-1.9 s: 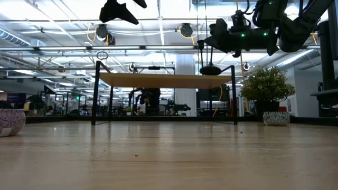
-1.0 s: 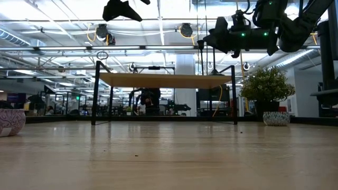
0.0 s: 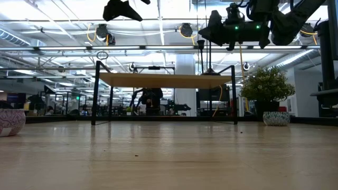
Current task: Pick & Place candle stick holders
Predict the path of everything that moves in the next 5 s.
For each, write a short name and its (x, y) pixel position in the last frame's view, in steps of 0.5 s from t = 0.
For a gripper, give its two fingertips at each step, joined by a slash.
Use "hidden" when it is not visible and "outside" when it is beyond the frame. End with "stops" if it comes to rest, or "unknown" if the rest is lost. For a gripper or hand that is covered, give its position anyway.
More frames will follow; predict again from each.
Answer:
robot's left gripper: (142, 20)/(149, 4) (142, 19)/(149, 2) (142, 18)/(148, 1) (142, 18)/(148, 1) (142, 17)/outside (141, 12)/outside (148, 12)/outside (137, 25)/outside (136, 23)/outside (141, 15)/outside (144, 15)/outside
robot's right gripper: (200, 32)/(203, 35) (197, 36)/(200, 39) (195, 34)/(201, 40) (194, 34)/(201, 41) (203, 40)/(211, 44) (220, 34)/(225, 41) (245, 3)/(241, 21) (264, 12)/(258, 33) outside/(264, 4) outside outside

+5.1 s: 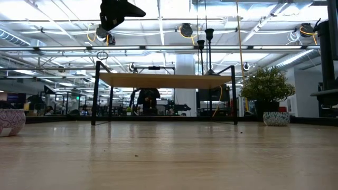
robot's left gripper: (144, 15)/outside (144, 18)/outside (143, 24)/outside stops

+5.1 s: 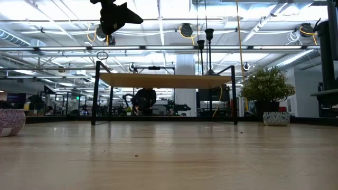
robot's left gripper: (141, 22)/outside (140, 21)/outside (140, 21)/outside (141, 21)/outside (141, 21)/outside (141, 21)/outside (141, 21)/outside (141, 21)/outside (141, 21)/outside (141, 20)/outside (152, 3)/outside

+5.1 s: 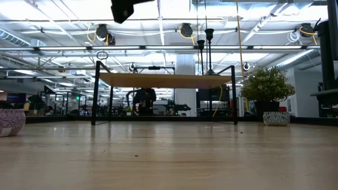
black candlestick holder: hidden (198, 4) (159, 2) (153, 1) (160, 2) (165, 2) (165, 3) (165, 3) (158, 4) (172, 15) (180, 26)
robot's left gripper: outside outside outside outside outside outside (200, 4)/outside outside outside (187, 10)/(188, 9) (192, 3)/(192, 2)

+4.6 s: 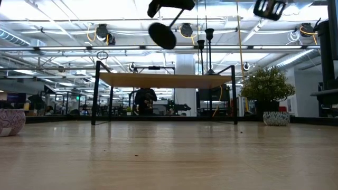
black candlestick holder: (176, 18) (181, 29) (186, 39) (188, 46) (189, 50) (188, 53) stops
robot's left gripper: (191, 7)/(192, 6) (192, 8)/(193, 8) (194, 28)/(194, 27) (189, 35)/(190, 35) (192, 41)/(192, 41) (192, 45)/(193, 45) (191, 48)/(192, 47) (191, 52)/(193, 51) (190, 52)/(195, 50) (187, 56)/(196, 51) (174, 52)/(185, 49)

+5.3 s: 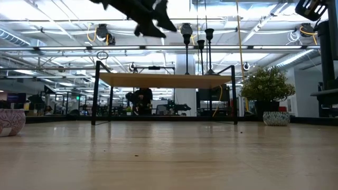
small black-and-white patterned pot: (277, 119) (277, 119) (277, 119) (277, 119) (277, 119) (277, 119) (277, 119) (277, 118) (276, 117) (275, 112) (259, 60)
robot's left gripper: (166, 35)/(176, 29) (143, 11)/outside (131, 11)/outside (128, 15)/outside (128, 15)/outside (128, 16)/outside (128, 16)/outside (128, 16)/outside (128, 16)/outside (128, 19)/outside (154, 10)/outside
robot's right gripper: outside (275, 22)/(275, 22) (293, 69)/(289, 72) (286, 83)/(291, 83) (292, 99)/(298, 98) (284, 108)/(292, 108) (281, 111)/(286, 111) (283, 116)/(286, 116) (282, 115)/(282, 115) (279, 111)/(279, 111) (260, 66)/(260, 66)

